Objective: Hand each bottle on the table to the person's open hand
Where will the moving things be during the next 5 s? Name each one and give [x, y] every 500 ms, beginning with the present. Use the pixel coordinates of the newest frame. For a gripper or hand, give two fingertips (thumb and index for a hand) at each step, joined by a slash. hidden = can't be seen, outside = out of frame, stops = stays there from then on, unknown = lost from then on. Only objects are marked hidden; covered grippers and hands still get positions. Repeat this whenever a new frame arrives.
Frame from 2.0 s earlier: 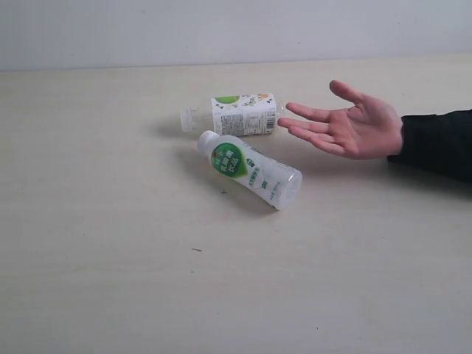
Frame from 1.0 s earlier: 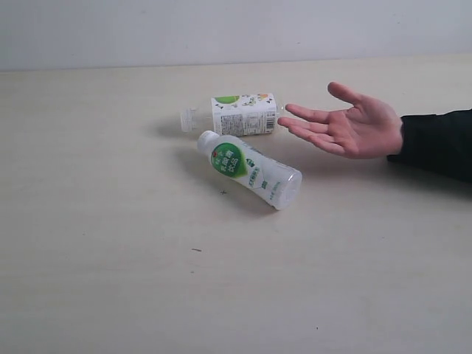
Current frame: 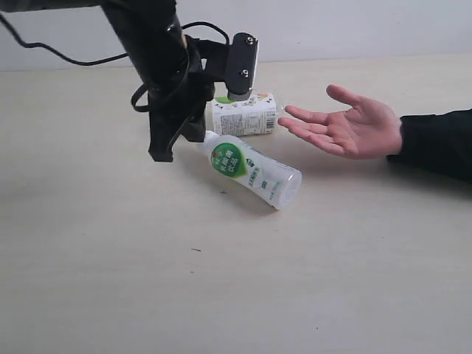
white bottle with green label: [251, 170] [251, 170] [251, 170] [251, 170] [251, 170] [250, 169] [258, 153] [267, 137] [307, 96] [341, 75] [344, 92]
robot's left gripper: [207, 142]/[206, 143] [236, 131]/[236, 132] [263, 122]/[248, 160] [258, 130]/[241, 171] [263, 139]/[243, 181] [263, 160]/[242, 200] [258, 172]/[241, 203] [265, 154]/[272, 192] [300, 105]/[349, 111] [341, 98]/[390, 81] [343, 115]/[387, 98]

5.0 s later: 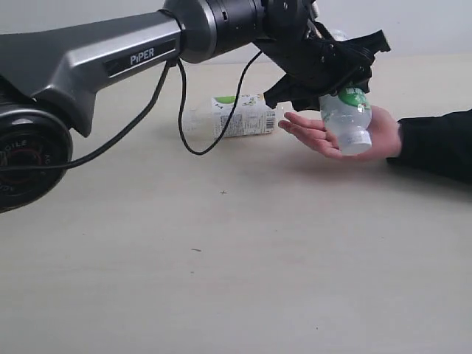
white bottle with green label: [344, 92] [343, 100] [343, 108] [345, 115] [348, 119] [353, 117] [358, 114] [359, 114] [356, 112] [349, 114] [338, 117]
robot's left gripper: [343, 115]/[387, 98] [340, 130]/[382, 115] [343, 126]/[385, 111] [344, 138]/[385, 124] [345, 139]/[391, 125] [349, 141]/[396, 126] [356, 121]/[406, 104] [346, 129]/[397, 116] [339, 119]/[390, 105] [339, 69]/[340, 69] [315, 86]/[316, 86]

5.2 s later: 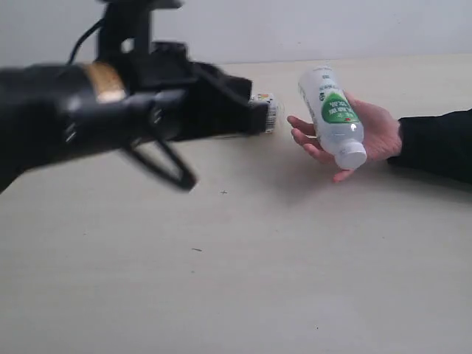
person's hand: [341, 93]/[290, 119] outside outside outside outside outside outside outside [370, 30]/[309, 62] [339, 78]/[285, 111] [334, 91]/[281, 122]
robot's left gripper: [259, 102]/[260, 102] [127, 253]/[128, 254] [67, 192]/[68, 192] [46, 193]/[46, 194] [54, 254]/[54, 255] [53, 253]/[53, 254] [47, 239]/[47, 240] [46, 238]/[46, 239] [42, 231]/[43, 232] outside outside

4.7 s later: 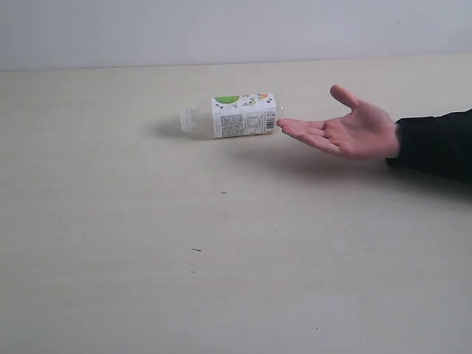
clear bottle with white label: [234, 116] [234, 116] [234, 116] [234, 116] [234, 116] [234, 116] [234, 114] [233, 111] [233, 111] [231, 106] [236, 74]
robot's left gripper: outside outside outside [186, 51]/[186, 51] [224, 79]/[224, 80] [235, 82]/[239, 106] [247, 88]/[248, 122] [242, 96]/[240, 130] [243, 95]/[242, 130] [240, 100]/[239, 135] [234, 45]/[254, 81]

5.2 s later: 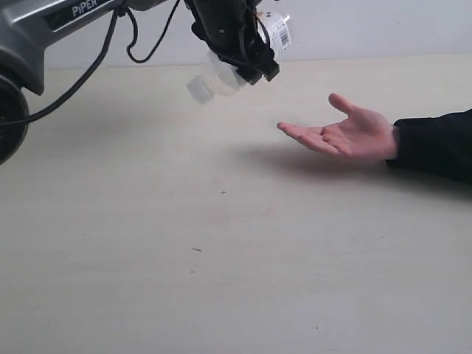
clear bottle with white label: [240, 56] [323, 108] [359, 97] [350, 125] [350, 126] [349, 126] [348, 127] [346, 128] [341, 128] [329, 124] hidden
person's hand: [332, 97]/[280, 125] [333, 97]/[280, 125] [333, 98]/[280, 126] [336, 105]/[289, 135] [336, 105]/[290, 134] [336, 105]/[291, 133] [336, 105]/[291, 134] [337, 104]/[290, 132] [339, 101]/[287, 123] [345, 101]/[284, 125] outside
robot's left gripper: [239, 56]/[270, 85] [307, 115]/[362, 127] [350, 109]/[408, 91] [344, 145]/[395, 128] [343, 145]/[394, 129] [342, 144]/[395, 131] [345, 150]/[403, 135] [335, 149]/[405, 137] [310, 123]/[383, 116] [313, 61]/[320, 60] [219, 42]/[226, 44]

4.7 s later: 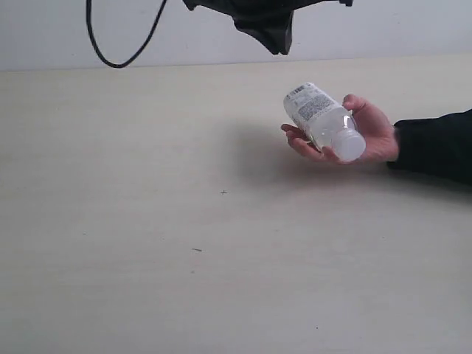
robot's left gripper: [286, 50]/[293, 51] [184, 83]/[192, 86] [100, 147]/[107, 157] [90, 98]/[96, 101] outside outside outside stops

